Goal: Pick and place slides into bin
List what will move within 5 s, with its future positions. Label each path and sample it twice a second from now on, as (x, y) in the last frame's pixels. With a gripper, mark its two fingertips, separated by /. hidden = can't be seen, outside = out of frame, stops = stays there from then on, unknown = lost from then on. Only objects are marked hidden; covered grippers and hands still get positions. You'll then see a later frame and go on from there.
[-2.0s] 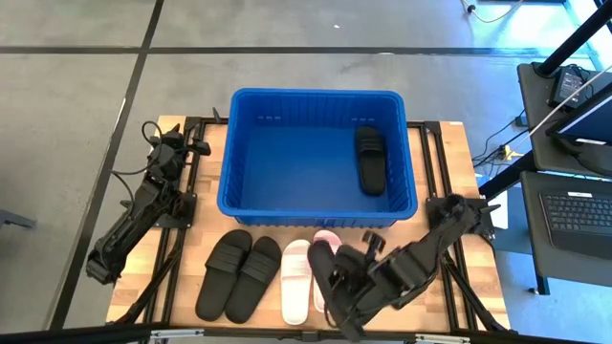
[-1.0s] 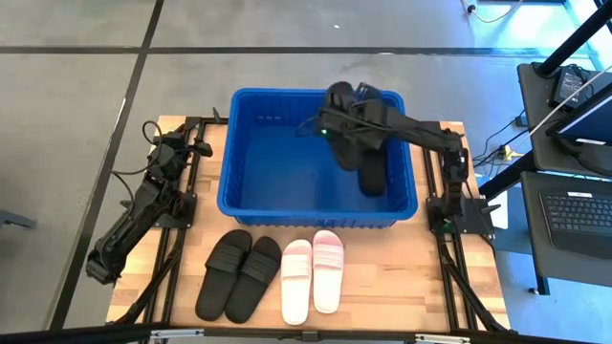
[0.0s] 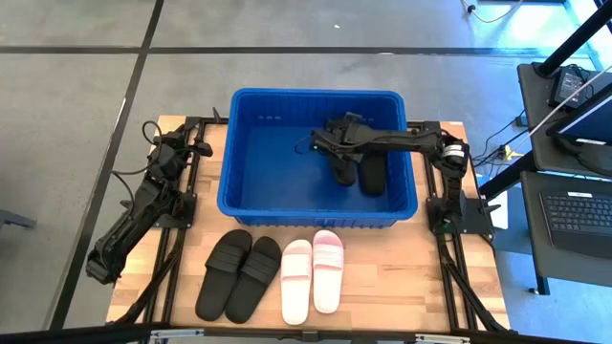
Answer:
left gripper: (195, 126)/(198, 129) (195, 126)/(198, 129) (195, 126)/(198, 129) (195, 126)/(198, 129) (195, 126)/(198, 129) (195, 126)/(198, 129) (195, 126)/(198, 129) (195, 126)/(198, 129) (196, 126)/(200, 129) (202, 126)/(208, 131) (208, 125)/(217, 134)
right gripper: (337, 142)/(341, 142) (336, 142)/(341, 142) (338, 144)/(342, 144) (338, 147)/(342, 147) (337, 148)/(344, 148) (336, 149)/(347, 149) (334, 149)/(349, 149) (330, 144)/(347, 144) (325, 140)/(341, 141) (323, 157)/(339, 157) (321, 173)/(338, 174)

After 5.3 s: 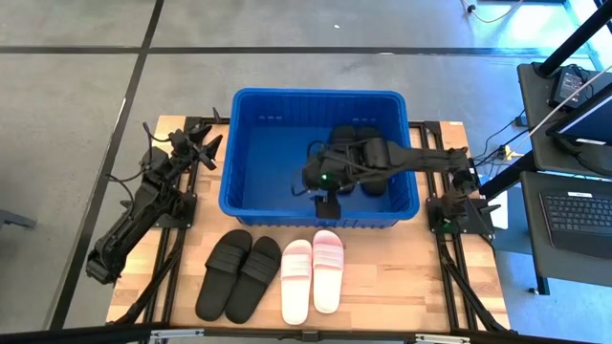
pink slide: (327, 271) (327, 271) (327, 271) (327, 271) (327, 271) (327, 267) (318, 270) (309, 274) (301, 239) (296, 178) (296, 163)
right gripper: (319, 183)/(337, 183) (319, 227)/(337, 228) (318, 263)/(337, 265) (316, 266)/(336, 268) (315, 263)/(336, 265) (318, 256)/(329, 257) (313, 258)/(321, 258) (307, 260)/(314, 259) (299, 227)/(305, 226) (293, 170)/(299, 168) (292, 155)/(298, 153)

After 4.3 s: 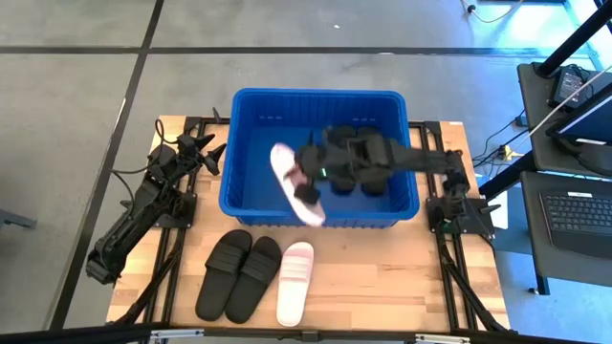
pink slide: (296, 184) (296, 169) (296, 153) (293, 143) (292, 143) (292, 147) (291, 150) stops
right gripper: (294, 176)/(299, 174) (293, 161)/(298, 159) (292, 145)/(298, 144) (289, 135)/(295, 135) (288, 136)/(294, 135) (289, 139)/(294, 138) (288, 142)/(294, 142) (285, 144)/(296, 144) (282, 144)/(299, 144) (282, 145)/(299, 145) (282, 153)/(300, 153)

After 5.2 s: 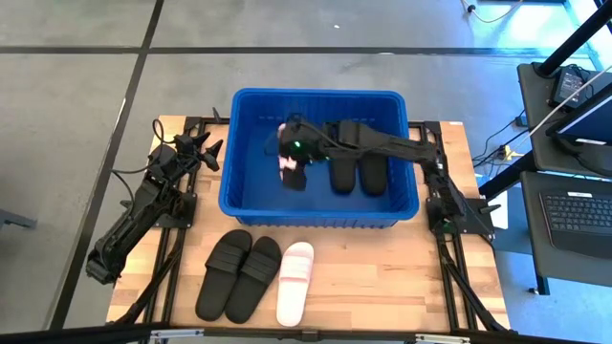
pink slide: (295, 283) (295, 283) (295, 283) (295, 282) (295, 282) (298, 281) (302, 281) (299, 283) (274, 262) (263, 181) (267, 149)
right gripper: (283, 158)/(301, 159) (283, 238)/(302, 239) (286, 266)/(305, 268) (286, 269)/(306, 271) (287, 269)/(306, 271) (292, 269)/(304, 270) (297, 269)/(303, 269) (295, 269)/(301, 269) (273, 250)/(278, 247) (264, 171)/(269, 169) (267, 140)/(273, 139)

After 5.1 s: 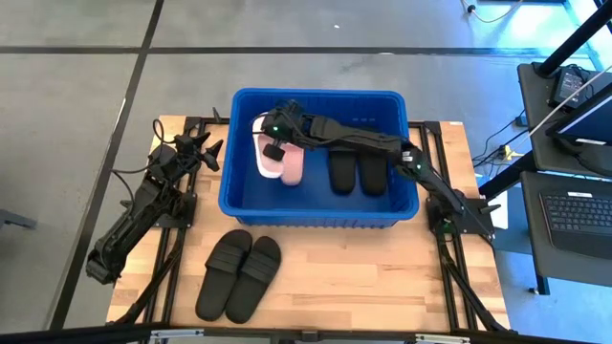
left gripper: (210, 132)/(223, 140) (210, 130)/(223, 138) (210, 124)/(222, 134) (208, 116)/(220, 128) (212, 111)/(222, 126) (233, 120)/(237, 137) (249, 126)/(250, 142) (254, 128)/(256, 144) (249, 129)/(252, 144) (249, 127)/(253, 143) (255, 128)/(258, 144)

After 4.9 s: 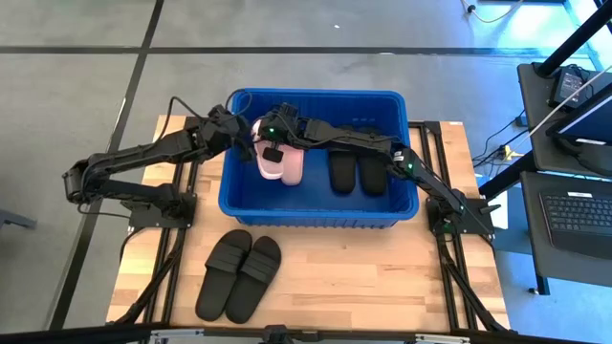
left gripper: (252, 127)/(256, 143) (264, 132)/(265, 146) (263, 135)/(264, 145) (262, 138)/(263, 143) (262, 138)/(263, 142) (262, 137)/(263, 142) (262, 134)/(263, 138) (260, 133)/(261, 138) stops
right gripper: (268, 138)/(274, 137) (269, 137)/(274, 136) (268, 137)/(274, 136) (267, 138)/(274, 137) (265, 138)/(277, 137) (265, 138)/(281, 137) (271, 135)/(288, 135) (279, 139)/(297, 140) (290, 127)/(307, 130) (294, 119)/(310, 123) (293, 119)/(310, 124)

